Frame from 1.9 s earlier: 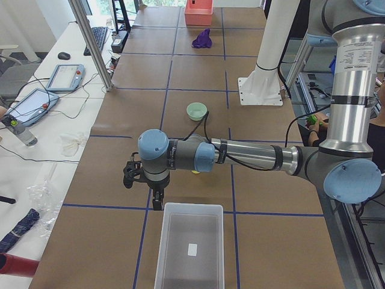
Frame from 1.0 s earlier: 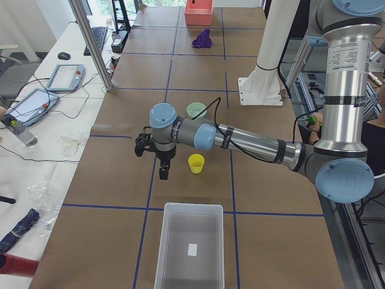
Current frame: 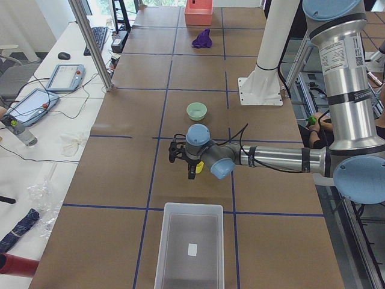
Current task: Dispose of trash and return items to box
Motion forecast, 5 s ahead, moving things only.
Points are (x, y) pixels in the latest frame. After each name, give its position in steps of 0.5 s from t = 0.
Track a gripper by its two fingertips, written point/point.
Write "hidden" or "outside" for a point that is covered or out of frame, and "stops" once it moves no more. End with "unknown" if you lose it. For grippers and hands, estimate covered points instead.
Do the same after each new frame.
yellow cup: (196, 164) (196, 164) (196, 164) (195, 161) (194, 158) (181, 164) (168, 173) (157, 181) (156, 185) (155, 188) (154, 205)
robot's left gripper: (191, 176)/(192, 159) (193, 177)/(195, 161) (194, 176)/(196, 163) (194, 172)/(194, 168) (193, 164)/(193, 163) (180, 166)/(180, 166) (158, 176)/(158, 175) (152, 188)/(153, 187) (151, 192)/(151, 191) (149, 197)/(150, 197) (150, 217)/(151, 216)
robot's right gripper: (194, 5)/(194, 1) (194, 5)/(194, 1) (194, 5)/(194, 1) (194, 4)/(194, 0) (194, 4)/outside (193, 3)/outside (192, 8)/(193, 5) (196, 21)/(197, 18) (201, 31)/(201, 27) (208, 40)/(207, 35) (209, 40)/(208, 36)

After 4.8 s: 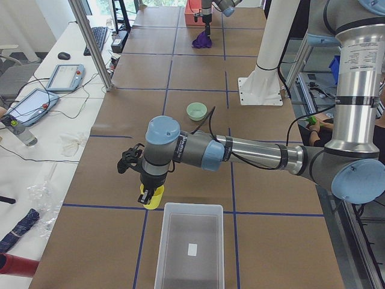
yellow cup: (152, 196) (158, 217) (167, 224) (178, 222) (183, 225) (188, 227) stops
purple cloth: (202, 40) (202, 39) (199, 34) (195, 25) (191, 17) (187, 10) (186, 7) (188, 6) (194, 4) (201, 5) (203, 6)
robot's left gripper: (147, 207)/(148, 207) (155, 226)/(155, 225) (160, 234)/(160, 233) (176, 229)/(176, 228) (185, 229)/(185, 228) (186, 232)/(187, 228) (175, 228)/(183, 209) (153, 193)/(161, 174) (149, 167)/(155, 148) (162, 148)/(165, 132) (168, 140)/(170, 124)
robot's right gripper: (209, 40)/(208, 35) (208, 39)/(208, 38) (204, 32)/(204, 31) (199, 18)/(199, 18) (194, 6)/(194, 6) outside outside outside outside outside outside

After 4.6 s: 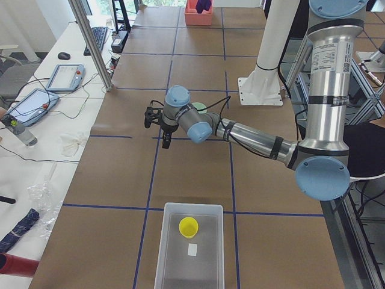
pale green bowl: (197, 111) (197, 111) (197, 111) (197, 111) (197, 111) (197, 111) (196, 110) (190, 101) (182, 94) (169, 118) (156, 141)
robot's left gripper: (165, 146)/(167, 130) (170, 137)/(170, 121) (175, 130)/(174, 115) (185, 125)/(183, 111) (193, 125)/(191, 112) (198, 126)/(196, 113) (199, 119)/(198, 117) (196, 110)/(195, 109) (182, 105)/(182, 104) (171, 116)/(171, 116) (155, 137)/(155, 136)
robot's right gripper: outside outside outside (197, 4)/(197, 0) (195, 8)/(196, 4) (194, 8)/(195, 4) (194, 8)/(195, 3) (194, 8)/(195, 4) (193, 8)/(194, 4) (192, 7)/(192, 3) (190, 5)/(191, 2)

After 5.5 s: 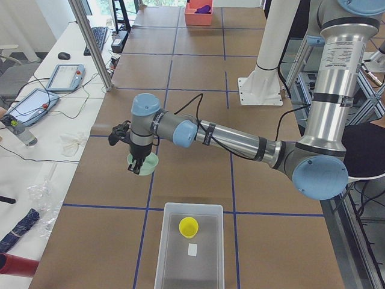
pale green bowl: (143, 163) (150, 210) (174, 240) (186, 258) (186, 266) (186, 272) stops
robot's left gripper: (137, 173)/(138, 173) (143, 224)/(143, 223) (177, 260)/(177, 259) (180, 273)/(182, 267) (162, 270)/(170, 246) (153, 238)/(159, 214) (157, 218)/(162, 195) (160, 209)/(165, 188) stops

